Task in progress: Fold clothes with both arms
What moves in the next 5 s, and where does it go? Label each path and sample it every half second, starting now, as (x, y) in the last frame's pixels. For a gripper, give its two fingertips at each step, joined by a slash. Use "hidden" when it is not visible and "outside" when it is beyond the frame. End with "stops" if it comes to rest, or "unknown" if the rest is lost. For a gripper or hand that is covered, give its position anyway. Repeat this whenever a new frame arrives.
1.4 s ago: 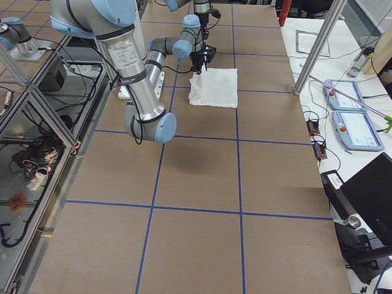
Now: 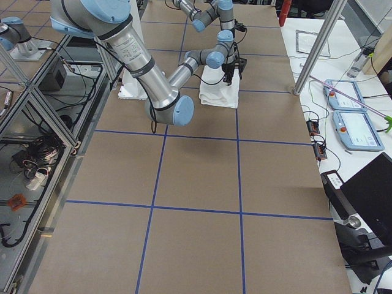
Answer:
robot's left gripper: (231, 59)/(231, 59) (232, 56)/(235, 58) (235, 50)/(242, 53) (235, 49)/(243, 52) (236, 47)/(244, 51) (234, 45)/(241, 48) (233, 43)/(240, 46) (230, 36)/(235, 40) (231, 14)/(233, 20) outside/(232, 0) outside
robot's right gripper: (230, 86)/(230, 86) (233, 85)/(231, 90) (234, 78)/(229, 88) (224, 78)/(220, 88) (224, 81)/(221, 90) (230, 83)/(228, 92) (245, 85)/(244, 94) (254, 85)/(254, 95) (261, 106)/(266, 117) (259, 146)/(268, 161) (235, 175)/(244, 194)

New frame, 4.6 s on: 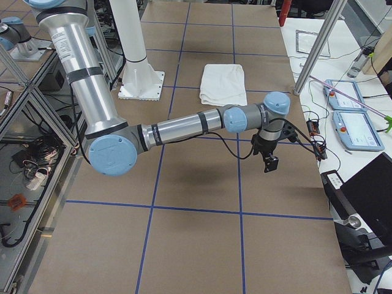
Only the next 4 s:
robot's right gripper: (257, 152)/(267, 168) (232, 176)/(241, 195) (223, 179)/(228, 199) (223, 178)/(225, 199) (219, 181)/(218, 203) (214, 187)/(212, 209) stops

